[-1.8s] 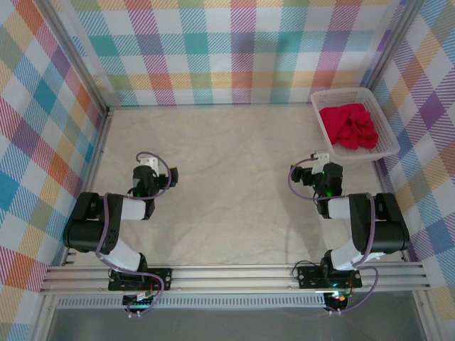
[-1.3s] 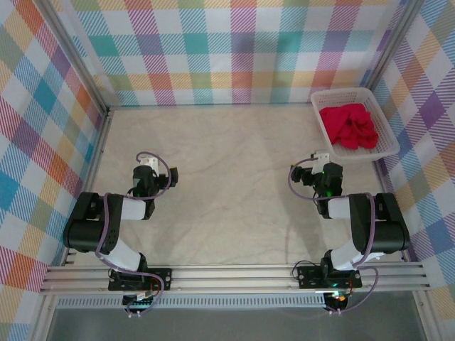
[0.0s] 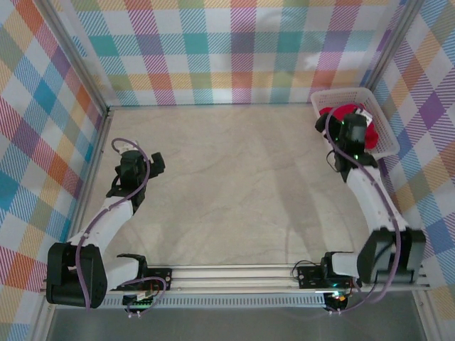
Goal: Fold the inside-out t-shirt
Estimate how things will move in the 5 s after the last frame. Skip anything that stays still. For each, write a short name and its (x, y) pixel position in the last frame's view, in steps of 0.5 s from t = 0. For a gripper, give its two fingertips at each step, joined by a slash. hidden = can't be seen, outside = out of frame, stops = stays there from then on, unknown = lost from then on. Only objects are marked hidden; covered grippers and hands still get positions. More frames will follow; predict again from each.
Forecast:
red t-shirt: (348, 125) (348, 126) (347, 127) (345, 126) (335, 119) (299, 112) (249, 159) (249, 158) (248, 157) (245, 148) (237, 137)
robot's left gripper: (130, 165)/(155, 156) (126, 176)/(149, 164) (123, 176)/(146, 163) (124, 177)/(147, 164) (130, 179)/(152, 166) (132, 178)/(154, 166) (136, 176)/(158, 164) (210, 184)/(224, 181) (229, 181)/(233, 180) (210, 166)/(210, 166) (156, 115)/(156, 115)
robot's right gripper: (327, 118)/(348, 134) (333, 112)/(339, 131) (334, 117)/(335, 125) (339, 119)/(339, 119) (346, 98)/(346, 99) (313, 59)/(313, 60) (239, 125)/(258, 132) (277, 160)/(290, 168) (268, 171)/(277, 178) (273, 161)/(273, 162) (300, 98)/(300, 98)

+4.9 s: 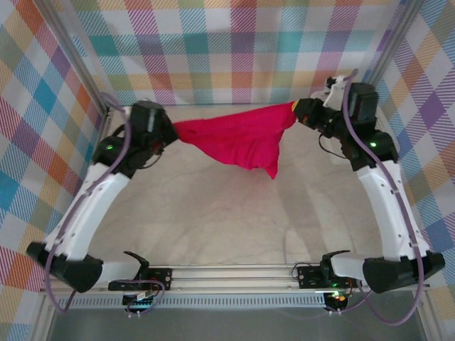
red t-shirt: (241, 135) (221, 145) (236, 166) (244, 179) (242, 178) (240, 177) (236, 171) (227, 155) (220, 147) (220, 168) (223, 175)
robot's left gripper: (168, 129)/(168, 129) (160, 83)/(160, 83) (166, 148)/(182, 142) (151, 212)/(169, 204) (157, 216)/(174, 206) (165, 211)/(167, 210) (157, 176)/(157, 176) (108, 113)/(108, 113) (92, 93)/(92, 93) (148, 107)/(161, 98) (146, 162)/(164, 149)
robot's right gripper: (296, 105)/(296, 105) (302, 103)/(302, 104) (308, 141)/(317, 152) (265, 160)/(278, 166) (236, 124)/(248, 127) (238, 133)/(239, 133) (247, 81)/(247, 81) (271, 60)/(272, 60) (293, 70)/(293, 70) (287, 117)/(299, 123) (259, 145)/(271, 152)

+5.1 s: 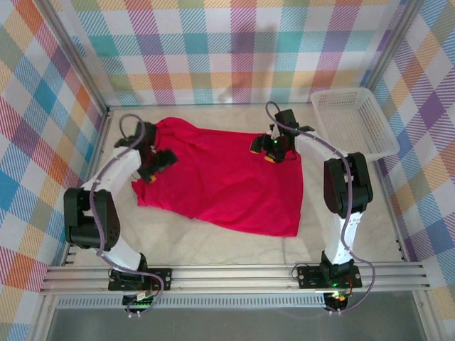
red t-shirt: (223, 177) (228, 186) (232, 195) (232, 195) (231, 194) (225, 192) (224, 194) (224, 190) (224, 182) (226, 177) (228, 168)
robot's left gripper: (155, 177)/(173, 164) (162, 181)/(180, 171) (197, 150)/(215, 143) (169, 157)/(186, 149) (179, 144)/(182, 143) (161, 119)/(162, 118) (145, 143)/(160, 134) (181, 166)/(196, 159) (165, 151)/(180, 143) (181, 197)/(197, 189) (185, 174)/(200, 168)
robot's right gripper: (254, 150)/(266, 157) (258, 170)/(269, 176) (241, 203)/(255, 207) (234, 164)/(245, 167) (233, 174)/(240, 177) (241, 182)/(244, 183) (230, 163)/(240, 166) (233, 138)/(241, 143) (259, 128)/(267, 134) (252, 181)/(261, 186) (265, 157)/(272, 162)

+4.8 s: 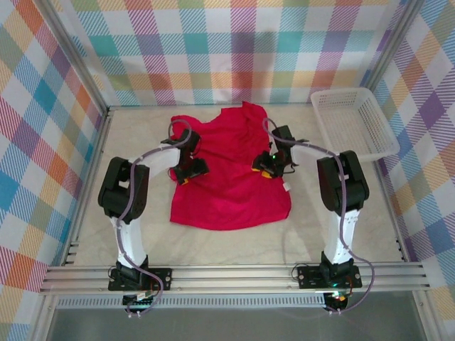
red t-shirt: (228, 171) (227, 164) (227, 163) (227, 163) (226, 162) (225, 161) (224, 160) (226, 158) (228, 160) (231, 160) (235, 160)
robot's left gripper: (187, 181)/(203, 174) (175, 181)/(192, 174) (166, 199)/(188, 189) (161, 183)/(183, 175) (177, 180)/(197, 177) (222, 192)/(239, 204) (222, 185)/(237, 192) (201, 177)/(204, 177) (223, 176)/(223, 176) (238, 166)/(238, 166) (227, 164)/(227, 164)
robot's right gripper: (255, 169)/(263, 173) (266, 180)/(270, 181) (263, 207)/(270, 207) (267, 210)/(269, 211) (266, 200)/(266, 200) (262, 176)/(262, 176) (265, 171)/(266, 171) (274, 165)/(275, 165) (290, 159)/(291, 160) (257, 200)/(261, 201) (245, 196)/(261, 198)

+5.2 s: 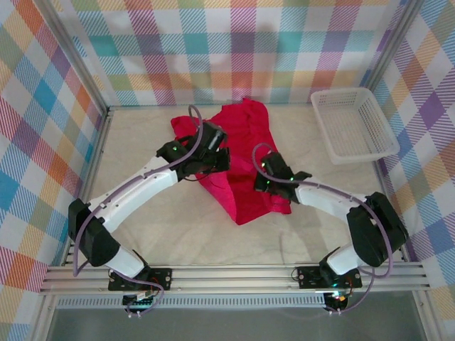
red t-shirt: (236, 160) (236, 160) (235, 158) (232, 149) (233, 142) (236, 143) (236, 146) (236, 155) (234, 167) (230, 150) (225, 155)
robot's left gripper: (225, 162)/(225, 162) (239, 176)/(240, 176) (245, 166)/(245, 166) (255, 156)/(255, 156) (262, 146)/(262, 146) (256, 145)/(257, 145) (252, 137)/(252, 137) (201, 143)/(201, 143) (176, 164)/(176, 164) (172, 161)/(172, 161) (166, 185)/(166, 185)
robot's right gripper: (260, 181)/(260, 181) (277, 155)/(286, 158) (264, 187)/(266, 188) (229, 167)/(238, 175) (222, 150)/(235, 160) (216, 142)/(229, 152) (212, 153)/(219, 158) (234, 151)/(234, 151) (248, 133)/(249, 133) (268, 113)/(269, 114) (268, 165)/(268, 165)

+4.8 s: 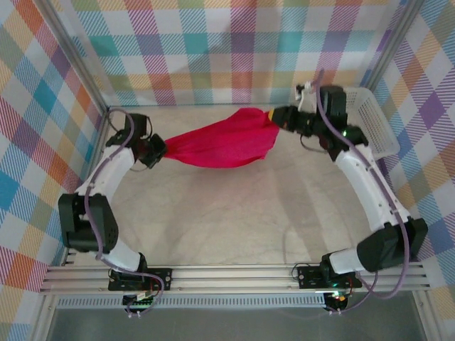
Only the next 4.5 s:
red t-shirt: (227, 141) (222, 178) (222, 178) (222, 178) (224, 178) (235, 185) (235, 185) (235, 185) (235, 184) (232, 167)
robot's left gripper: (164, 153)/(164, 153) (163, 189)/(167, 184) (215, 167)/(230, 161) (245, 177)/(251, 177) (234, 154)/(234, 154) (179, 180)/(179, 180) (180, 172)/(197, 167) (219, 178)/(236, 179) (226, 159)/(226, 159) (176, 129)/(176, 129)
robot's right gripper: (271, 114)/(271, 115) (264, 178)/(270, 182) (273, 175)/(284, 182) (270, 177)/(280, 185) (275, 178)/(276, 179) (290, 189)/(291, 189) (272, 170)/(282, 174) (253, 185)/(264, 189) (257, 184)/(258, 184) (293, 181)/(293, 181)

